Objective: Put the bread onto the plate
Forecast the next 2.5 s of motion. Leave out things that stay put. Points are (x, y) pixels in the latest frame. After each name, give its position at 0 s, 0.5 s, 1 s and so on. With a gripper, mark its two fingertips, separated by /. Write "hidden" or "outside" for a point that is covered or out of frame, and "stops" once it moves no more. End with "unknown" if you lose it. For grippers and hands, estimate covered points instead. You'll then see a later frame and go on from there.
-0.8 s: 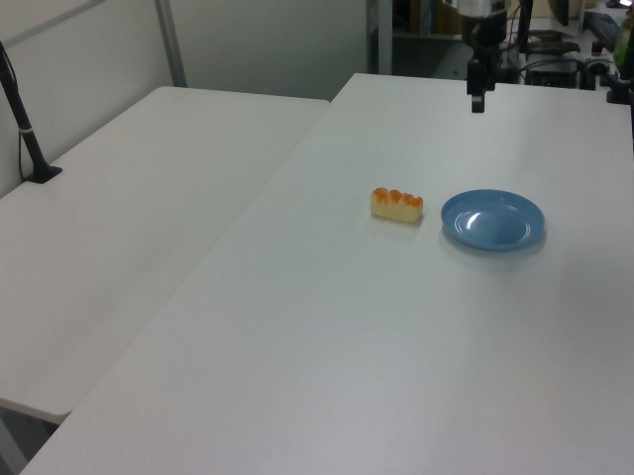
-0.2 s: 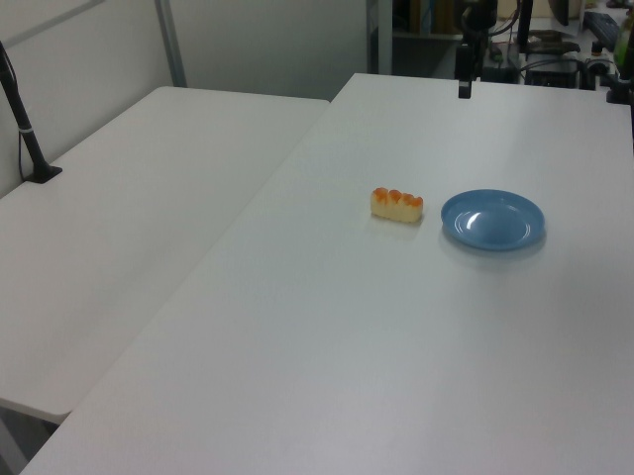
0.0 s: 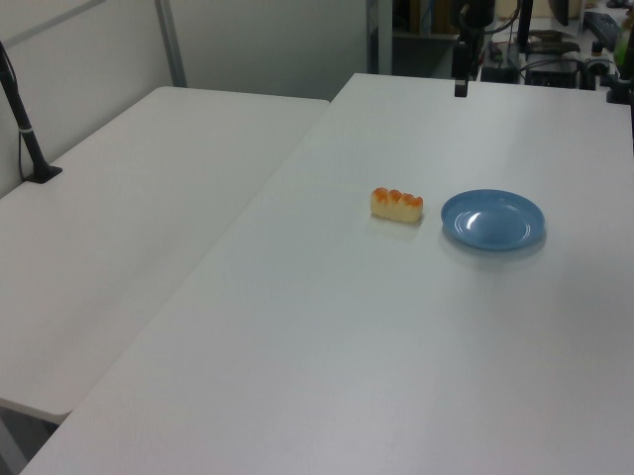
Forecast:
golden bread loaf: (396, 205) (396, 205) (396, 205) (399, 199) (429, 174) (487, 201)
gripper: (472, 77)/(462, 97) (424, 123)/(412, 143) (404, 186)/(390, 209) (399, 195)/(394, 205) (431, 167)/(428, 176) (489, 194)/(490, 206)

